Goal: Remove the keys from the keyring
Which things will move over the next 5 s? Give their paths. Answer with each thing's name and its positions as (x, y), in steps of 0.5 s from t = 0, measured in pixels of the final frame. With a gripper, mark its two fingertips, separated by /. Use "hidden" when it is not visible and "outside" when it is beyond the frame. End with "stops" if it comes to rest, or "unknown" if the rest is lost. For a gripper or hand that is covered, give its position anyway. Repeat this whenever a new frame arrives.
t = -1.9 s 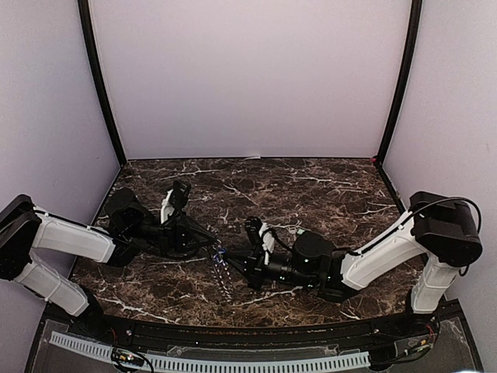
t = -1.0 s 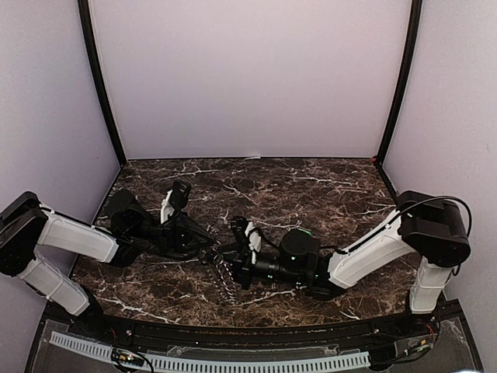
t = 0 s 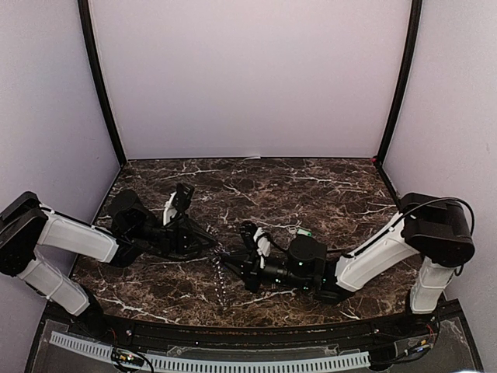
metal keyring with chain of rings: (217, 272) (217, 271) (226, 274) (238, 275) (252, 275) (255, 276) (257, 277) (257, 278) (256, 280) (253, 279) (251, 280)
key with blue tag: (218, 259) (238, 263) (241, 265) (245, 264) (250, 262) (253, 267) (254, 268) (255, 268) (259, 268) stops
left gripper: (217, 242)/(214, 245) (224, 249)/(222, 252) (223, 245)/(220, 254) (230, 248)/(227, 256) (240, 252)/(237, 259) (242, 257)/(239, 265) (247, 260)/(244, 266) (249, 262)/(247, 266) (251, 262)/(249, 264) (251, 261)/(250, 264) (247, 262)/(245, 264)
right gripper: (221, 256)/(221, 260) (238, 258)/(239, 263) (239, 261)/(240, 265) (242, 260)/(243, 264) (246, 258)/(247, 263) (249, 263)/(250, 268) (250, 264)/(251, 269) (251, 264)/(251, 269) (256, 263)/(256, 268) (259, 263)/(260, 268) (256, 267)/(257, 271)

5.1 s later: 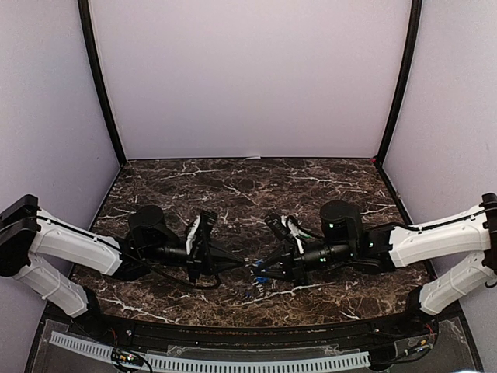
metal keyring with chain of rings: (251, 280) (252, 280) (258, 280) (260, 280) (260, 281) (262, 283) (258, 279) (257, 279) (253, 285) (249, 291) (246, 295)
key with blue tag: (259, 272) (256, 272) (259, 272) (261, 273) (260, 274) (260, 274) (261, 271) (262, 271) (261, 277) (259, 280) (255, 285)
left gripper: (245, 262)/(244, 264) (241, 262)/(239, 264) (234, 260)/(232, 263) (244, 256)/(242, 267) (253, 262)/(250, 272) (255, 266)/(253, 271) (248, 262)/(246, 265) (238, 257)/(237, 260) (240, 259)/(238, 268) (245, 267)/(242, 280) (249, 270)/(246, 283)
right gripper: (256, 267)/(256, 272) (252, 267)/(253, 272) (255, 267)/(256, 272) (256, 268)/(257, 273) (256, 268)/(257, 273) (256, 268)/(257, 273) (257, 266)/(257, 271) (258, 266)/(258, 271) (257, 272)/(258, 277) (254, 275)/(256, 281) (251, 279)/(253, 286)

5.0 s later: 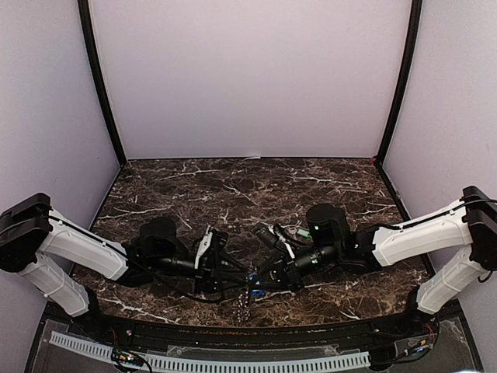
metal keyring with chain of rings: (245, 295) (247, 296) (249, 296) (247, 297) (244, 291) (241, 284) (240, 280) (241, 278) (242, 276) stops
key with blue tag: (255, 285) (256, 286) (263, 287) (261, 290) (257, 284) (252, 275) (250, 268) (250, 263) (250, 264) (249, 269) (249, 274)
left gripper: (249, 270)/(246, 283) (249, 279)/(248, 283) (249, 278)/(247, 281) (248, 278)/(247, 281) (244, 273)/(243, 276) (239, 266)/(238, 269) (237, 261)/(236, 264) (236, 258)/(235, 261) (237, 255)/(236, 258) (239, 252)/(238, 255) (242, 251)/(240, 255)
right gripper: (251, 280)/(252, 286) (252, 280)/(253, 286) (258, 282)/(260, 287) (257, 285)/(258, 291) (252, 278)/(254, 284) (248, 270)/(248, 275) (246, 263)/(246, 269) (246, 259)/(247, 264) (248, 256)/(249, 261) (252, 253)/(253, 258) (255, 252)/(256, 257)

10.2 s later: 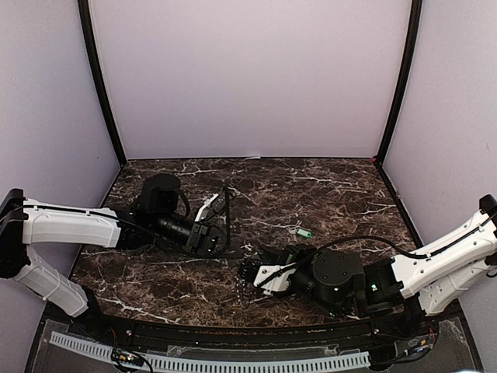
metal keyring with chain of rings: (243, 274) (244, 275) (247, 278) (244, 280) (240, 280) (236, 277) (231, 272) (233, 265) (235, 259) (235, 262) (234, 266)
key with blue tag: (247, 268) (247, 268) hidden hidden (235, 263) (236, 266) (236, 271) (239, 263) (242, 256) (242, 258) (242, 262)
left gripper: (243, 253)/(241, 256) (244, 256)/(242, 259) (246, 260)/(244, 264) (243, 265)/(240, 269) (239, 269)/(237, 273) (234, 265)/(232, 269) (230, 260)/(228, 264) (227, 253)/(226, 258) (226, 247)/(225, 252) (225, 249)/(224, 254) (224, 253)/(223, 258)
right gripper: (259, 246)/(250, 263) (256, 247)/(248, 262) (244, 250)/(243, 260) (237, 253)/(238, 261) (233, 257)/(235, 262) (236, 251)/(238, 255) (240, 244)/(242, 246) (240, 246)/(242, 249) (239, 248)/(240, 251) (236, 247)/(237, 251) (232, 246)/(234, 250)

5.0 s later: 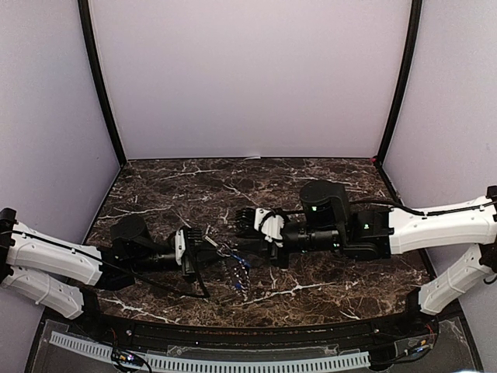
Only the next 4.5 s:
metal keyring with chain of rings: (234, 267) (235, 264) (235, 263) (236, 263) (238, 265) (237, 267) (236, 271) (233, 269) (229, 263) (222, 264)
key with blue tag: (242, 263) (242, 261) (242, 260) (236, 260) (228, 260) (230, 260) (237, 260) (238, 255) (237, 247) (227, 248)
left gripper: (224, 253)/(223, 258) (224, 253)/(223, 257) (225, 250)/(224, 254) (224, 249)/(223, 254) (222, 249)/(222, 255) (218, 243)/(220, 255) (213, 235)/(218, 256) (215, 232)/(218, 253) (221, 232)/(218, 247) (223, 230)/(220, 244)
right gripper: (232, 246)/(234, 249) (236, 247)/(237, 251) (237, 249)/(239, 253) (236, 249)/(238, 253) (234, 247)/(235, 251) (237, 246)/(237, 250) (241, 246)/(242, 250) (241, 241)/(242, 245) (240, 233)/(241, 237) (233, 231)/(234, 235)

